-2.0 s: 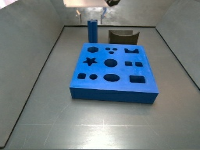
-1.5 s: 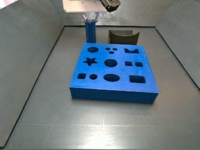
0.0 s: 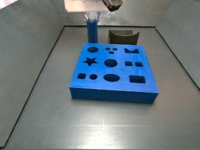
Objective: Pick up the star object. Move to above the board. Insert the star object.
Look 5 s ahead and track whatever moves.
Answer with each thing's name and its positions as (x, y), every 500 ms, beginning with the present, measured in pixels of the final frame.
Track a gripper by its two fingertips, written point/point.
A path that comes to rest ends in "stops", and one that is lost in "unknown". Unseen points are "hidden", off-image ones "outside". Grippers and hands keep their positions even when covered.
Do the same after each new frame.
blue star peg: (92, 33) (89, 22) (86, 11) (83, 2) (82, 1) (82, 1) hidden hidden hidden (95, 3) (95, 12)
gripper: (97, 28)/(89, 28) (95, 21)/(86, 21) (91, 7)/(82, 7) outside outside outside outside outside outside outside outside

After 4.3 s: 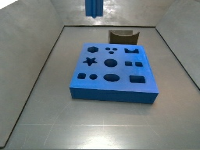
blue star peg: (94, 1) (95, 7) (95, 20) (94, 35) (91, 42) (87, 47) (87, 47) (88, 47) (92, 48) stops
gripper: outside outside (104, 13)/(90, 13) (103, 29)/(91, 29) (100, 38)/(88, 38) (95, 41)/(82, 41) (95, 40)/(83, 40) (94, 40)/(82, 40) (99, 41)/(87, 41) stops

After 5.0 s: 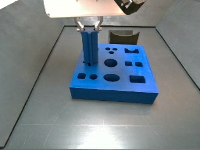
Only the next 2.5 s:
blue star peg: (90, 47) (89, 48) (87, 49) (86, 51) (86, 55) (86, 57)
blue board with shaped holes: (113, 71) (112, 71) (111, 71) (111, 72) (111, 72) (109, 73)
gripper: (97, 40)/(85, 41) (96, 40)/(84, 41) (96, 41)/(84, 41) (94, 44)/(82, 44) (93, 49)/(82, 49) (94, 53)/(83, 52)

